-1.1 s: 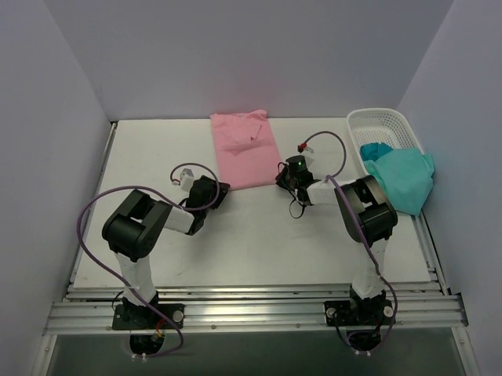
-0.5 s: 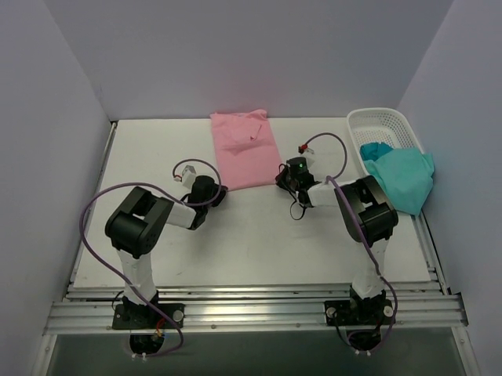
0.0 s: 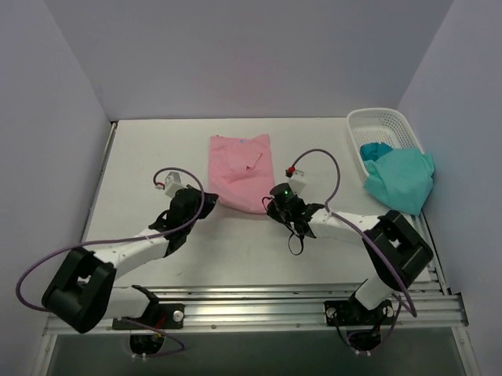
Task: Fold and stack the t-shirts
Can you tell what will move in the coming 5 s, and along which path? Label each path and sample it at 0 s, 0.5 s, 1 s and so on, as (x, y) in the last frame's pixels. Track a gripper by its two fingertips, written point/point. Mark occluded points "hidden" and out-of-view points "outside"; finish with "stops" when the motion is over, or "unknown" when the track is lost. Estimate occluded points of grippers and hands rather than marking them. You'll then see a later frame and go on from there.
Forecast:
pink t-shirt: (241, 172) (233, 178) (226, 183) (224, 180) (222, 169) (208, 150) (204, 150) (204, 150) (204, 150) (204, 147) (203, 138)
robot's left gripper: (216, 196)/(216, 196) (203, 201)/(203, 201) (193, 191)/(194, 191) (187, 175)/(188, 175) (191, 163)/(191, 163) (167, 141)/(172, 133) (142, 143)/(152, 123) (179, 156)/(189, 135) (210, 170)/(217, 148) (211, 169)/(216, 147) (204, 154)/(206, 147)
robot's right gripper: (270, 207)/(270, 207) (266, 209)/(266, 209) (255, 183)/(255, 183) (252, 159)/(252, 159) (252, 148)/(252, 148) (221, 111)/(233, 114) (247, 113)/(263, 120) (247, 130)/(270, 139) (299, 143)/(323, 158) (301, 149)/(325, 164) (301, 150)/(325, 165)

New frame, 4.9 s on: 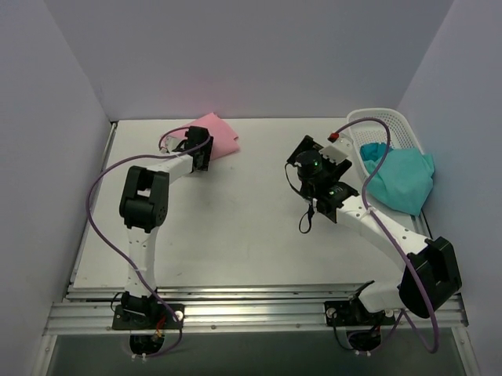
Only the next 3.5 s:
pink t-shirt: (204, 139) (199, 134) (171, 152) (150, 152) (146, 142) stops
robot's left gripper: (206, 160)/(210, 141) (200, 147)/(201, 147) (176, 169)/(176, 169) (140, 171)/(140, 171) (131, 162)/(141, 145) (109, 145)/(123, 122) (116, 177)/(140, 159) (112, 178)/(138, 162)
robot's right gripper: (301, 150)/(325, 166) (302, 151)/(326, 167) (295, 150)/(316, 165) (287, 154)/(310, 168) (287, 154)/(310, 168) (286, 155)/(309, 169) (275, 166)/(300, 177) (278, 168)/(302, 179)

